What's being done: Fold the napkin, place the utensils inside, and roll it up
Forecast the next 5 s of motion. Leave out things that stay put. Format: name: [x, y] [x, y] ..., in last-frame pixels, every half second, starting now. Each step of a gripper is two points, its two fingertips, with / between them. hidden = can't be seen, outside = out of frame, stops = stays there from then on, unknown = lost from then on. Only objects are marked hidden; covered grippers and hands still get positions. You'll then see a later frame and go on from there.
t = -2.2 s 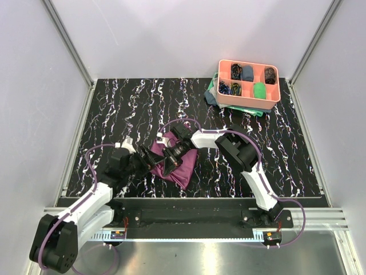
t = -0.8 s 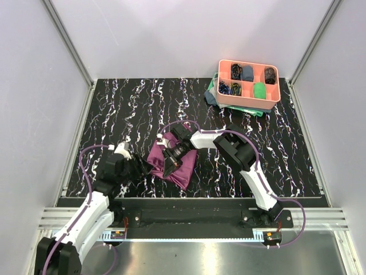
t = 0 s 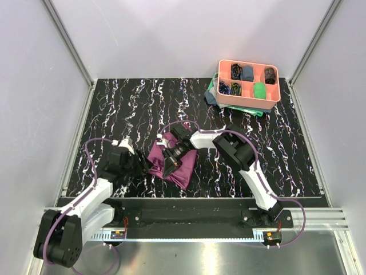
robot's left gripper: [142, 168]/[152, 164] [144, 166]/[151, 163] [148, 164]/[148, 164] stops
robot's right gripper: [164, 177]/[164, 177] [164, 177]/[164, 177] [163, 177]/[163, 177] [169, 170]/[174, 164] [171, 182]/[178, 166] [171, 184]/[177, 168] [175, 182]/[177, 175] [173, 186]/[173, 186] [174, 184]/[174, 184] [176, 183]/[177, 182] [166, 190]/[170, 182]

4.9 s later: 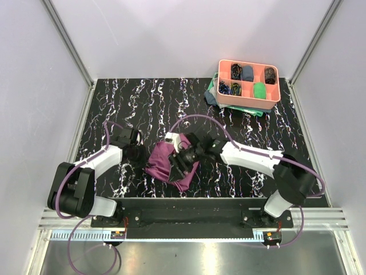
robot's left gripper: [150, 166]/[150, 166] [150, 166]/[150, 166] [150, 166]/[150, 166] [150, 166]/[150, 166] [150, 166]/[150, 166] [150, 166]/[150, 166] [150, 166]/[150, 166] [143, 163]/[156, 159] [142, 164]/[156, 160] [144, 164]/[154, 161] [148, 161]/[153, 160]
robot's right gripper: [169, 181]/[173, 174] [166, 203]/[172, 195] [173, 195]/[180, 188] [177, 192]/[184, 185] [162, 182]/[169, 168] [163, 179]/[168, 169] [166, 173]/[167, 170] stops

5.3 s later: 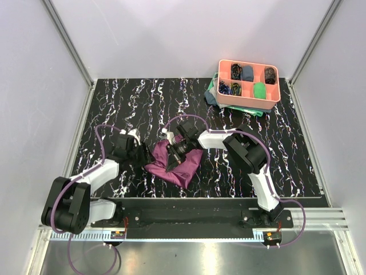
magenta napkin: [176, 160] [176, 160] [177, 159] [178, 158] [179, 157] [178, 158] [177, 163] [176, 168] stops
robot's left gripper: [146, 162]/[154, 159] [147, 165]/[153, 163] [149, 163]/[152, 163] [151, 162]/[153, 161] [151, 162]/[154, 161] [142, 165]/[157, 160] [142, 171]/[156, 164] [147, 170]/[156, 164] [147, 171]/[154, 166] [147, 174]/[153, 170] [150, 173]/[151, 172]
robot's right gripper: [167, 171]/[167, 171] [168, 171]/[168, 171] [167, 170]/[171, 167] [161, 182]/[166, 168] [159, 173]/[163, 161] [160, 173]/[162, 169] [163, 181]/[163, 180] [162, 183]/[163, 181] stops

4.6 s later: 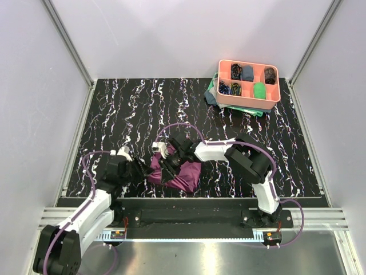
robot's right gripper: [162, 183]/[163, 181] [160, 183]/[164, 177] [157, 177]/[162, 166] [170, 194]/[176, 185] [176, 187]/[183, 179] [181, 189]/[188, 182] [175, 189]/[182, 176] [172, 189]/[178, 176] [172, 189]/[177, 176] [174, 184]/[177, 179] [171, 187]/[173, 184]

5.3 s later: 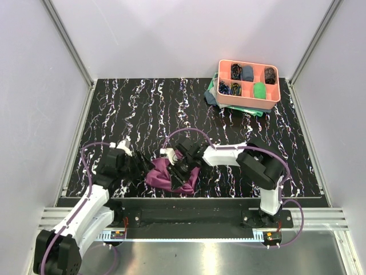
magenta napkin: [176, 171] [177, 173] [178, 174] [179, 174] [179, 174] [179, 173] [179, 172] [179, 171] [179, 173] [181, 174] [183, 174]
robot's left gripper: [142, 171]/[154, 166] [145, 172]/[156, 167] [146, 170]/[157, 167] [153, 171]/[156, 170] [156, 171]/[156, 171] [156, 171]/[156, 171] [156, 171]/[156, 171] [156, 172]/[156, 172] [144, 173]/[154, 168] [144, 171]/[154, 167] [150, 171]/[160, 168]
robot's right gripper: [173, 189]/[174, 187] [175, 192]/[176, 191] [177, 190]/[178, 190] [177, 189]/[178, 190] [175, 185]/[178, 184] [173, 186]/[179, 175] [173, 195]/[178, 180] [174, 190]/[177, 184] [173, 189]/[174, 186] [179, 189]/[179, 187] [179, 188]/[180, 188]

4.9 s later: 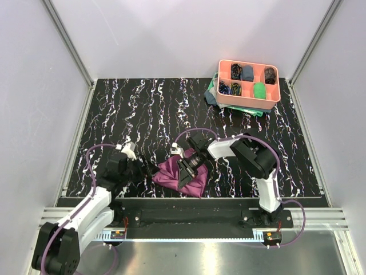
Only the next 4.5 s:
robot's left gripper: [148, 172]/[159, 169] [156, 172]/[162, 170] [160, 173]/[160, 173] stops
robot's right gripper: [179, 188]/[180, 188] [179, 188]/[180, 187] [178, 185]/[180, 184] [173, 185]/[179, 173] [183, 192]/[191, 180] [187, 194]/[195, 185] [191, 194]/[196, 189] [190, 195]/[201, 187] [174, 188]/[183, 174] [170, 194]/[175, 183]

